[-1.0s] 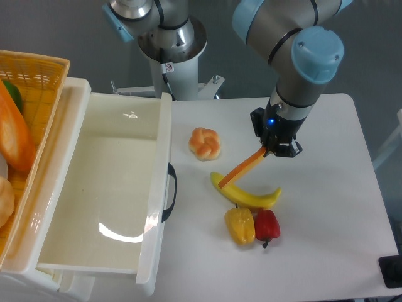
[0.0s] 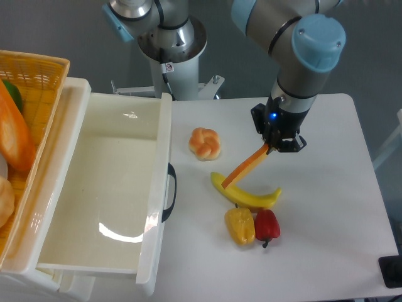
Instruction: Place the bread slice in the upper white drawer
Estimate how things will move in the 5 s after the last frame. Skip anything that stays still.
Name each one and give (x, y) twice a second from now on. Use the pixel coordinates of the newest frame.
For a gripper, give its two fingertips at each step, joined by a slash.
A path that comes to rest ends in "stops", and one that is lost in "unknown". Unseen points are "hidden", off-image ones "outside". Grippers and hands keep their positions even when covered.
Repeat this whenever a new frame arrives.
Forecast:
bread slice: (246, 166) (246, 157) (239, 155) (225, 157) (178, 149) (140, 146) (116, 153) (102, 182) (108, 195) (117, 191) (117, 191)
gripper: (269, 150)/(269, 150) (267, 137)/(267, 137) (257, 134)/(257, 134) (236, 135)/(236, 135) (194, 118)/(194, 118) (145, 120)/(145, 120) (123, 127)/(121, 126) (135, 136)/(106, 124) (150, 138)/(114, 125) (215, 140)/(172, 129) (262, 143)/(222, 128)

